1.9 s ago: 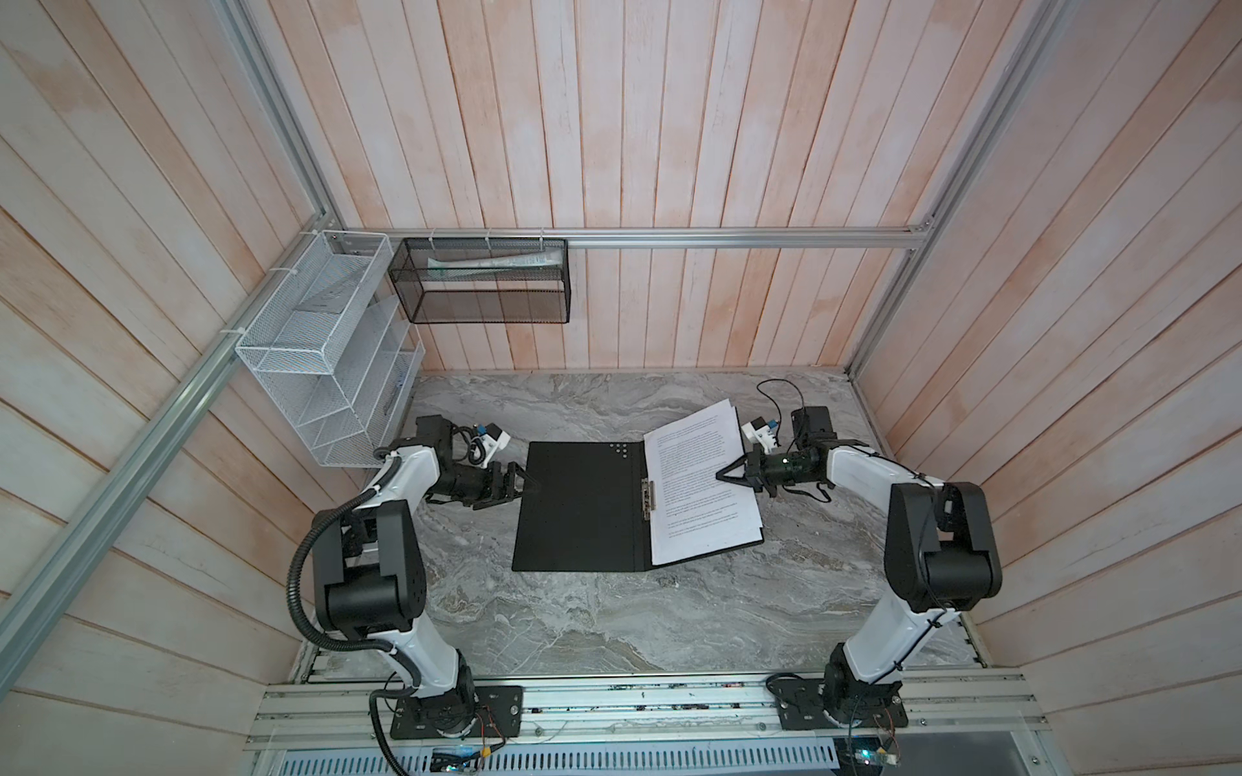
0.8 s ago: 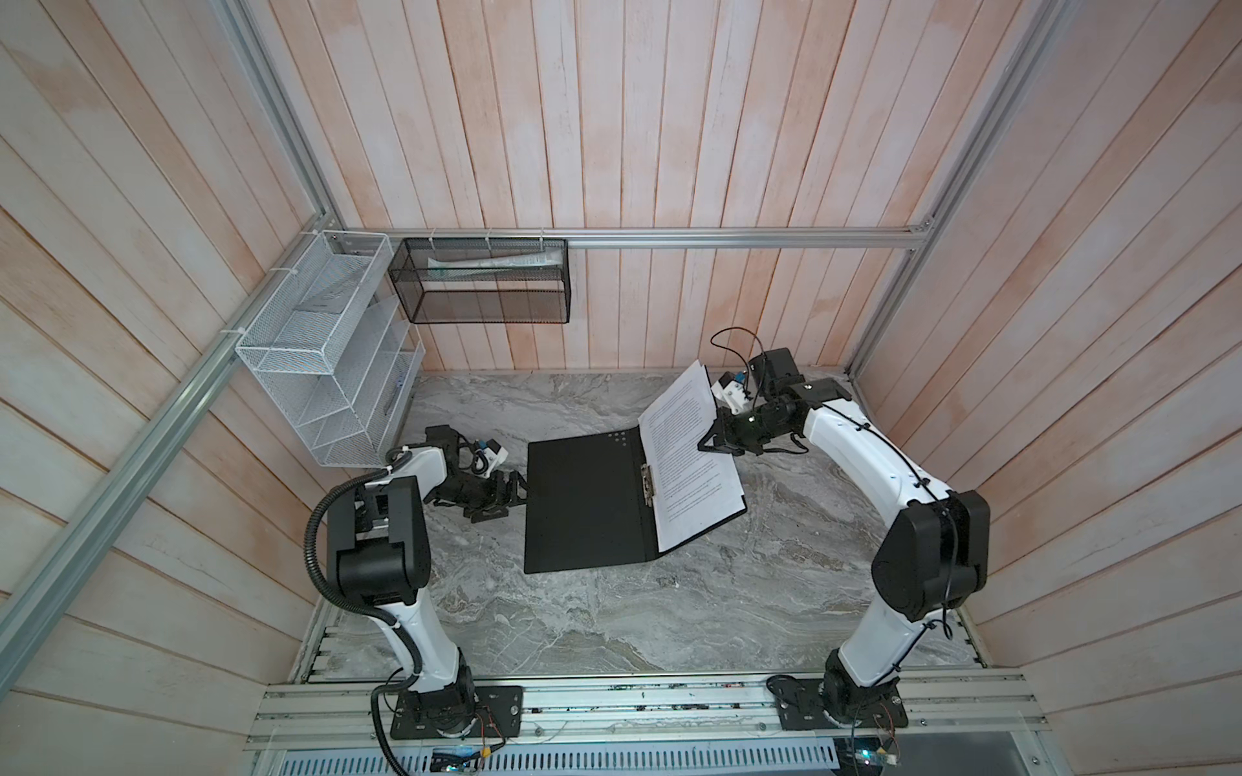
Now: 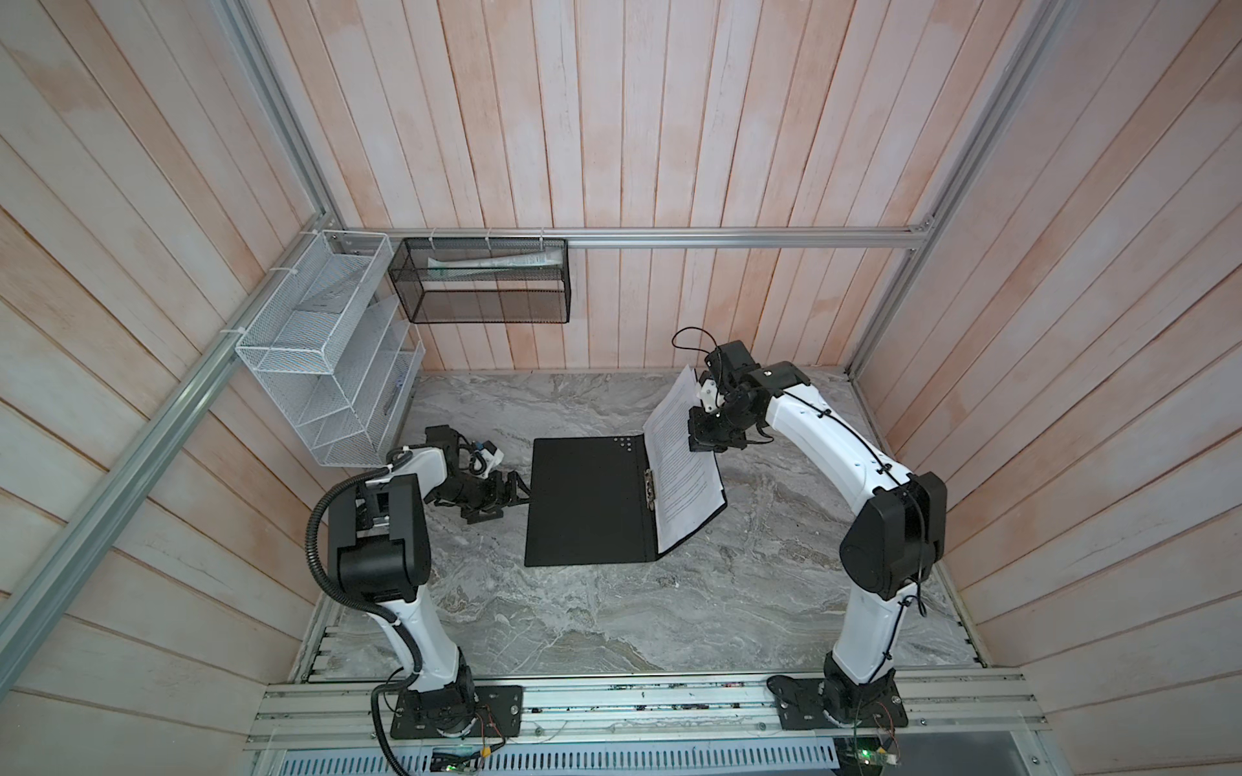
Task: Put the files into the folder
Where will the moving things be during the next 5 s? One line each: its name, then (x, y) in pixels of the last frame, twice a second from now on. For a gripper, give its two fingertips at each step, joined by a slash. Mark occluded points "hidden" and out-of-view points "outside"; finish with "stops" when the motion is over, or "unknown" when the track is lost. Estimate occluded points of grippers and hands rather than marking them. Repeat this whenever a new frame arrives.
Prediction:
blue folder with black interior: (625, 487) (629, 491) (634, 495) (629, 489) (632, 489) (633, 484) (640, 455) (647, 426) stops
white printed paper sheets: (683, 464) (688, 474) (695, 484) (689, 485) (696, 487) (695, 479) (699, 445) (705, 413) stops
robot's left gripper: (504, 514)/(533, 500) (520, 519)/(548, 504) (524, 514)/(549, 498) (557, 492)/(567, 473) (525, 515)/(551, 497) (506, 514)/(528, 489) (509, 512)/(528, 487) (516, 507)/(528, 482) (519, 496)/(526, 474) (518, 492)/(525, 471) (528, 478)/(533, 460)
robot's right gripper: (692, 448)/(692, 448) (702, 456)/(703, 456) (719, 476)/(720, 476) (712, 483)/(712, 483) (717, 484)/(717, 485) (716, 474)/(716, 474) (724, 426)/(724, 426) (731, 401)/(731, 401) stops

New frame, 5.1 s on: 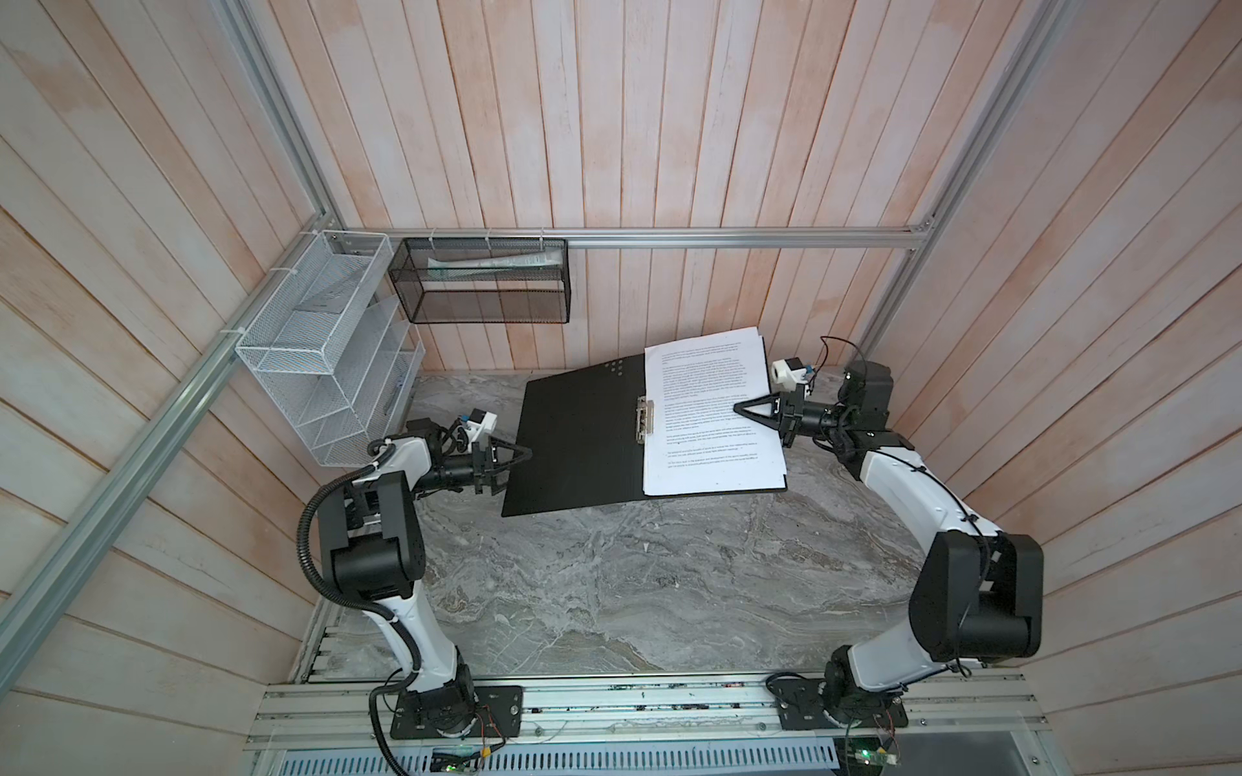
blue folder with black interior: (648, 427) (635, 440) (619, 464) (611, 481) (614, 488) (639, 498) stops
white printed paper sheets: (710, 413) (706, 433) (681, 464) (656, 483) (644, 494) (650, 504) (648, 502) hidden hidden hidden hidden
robot's left gripper: (529, 472)/(532, 454) (531, 464)/(530, 457) (541, 467)/(543, 466) (551, 468)/(556, 467) (561, 463)/(572, 463) (596, 465)/(611, 467) (612, 472)/(627, 474) (614, 469)/(628, 470) (578, 465)/(610, 474) (510, 464)/(546, 464) (480, 468)/(517, 467)
robot's right gripper: (735, 407)/(735, 408) (729, 424)/(729, 425) (699, 457)/(699, 457) (673, 475)/(673, 476) (664, 485)/(669, 490) (661, 479)/(687, 496) (675, 469)/(704, 486) (704, 442)/(739, 458) (712, 430)/(747, 437) (736, 444)/(778, 439) (774, 458)/(820, 459)

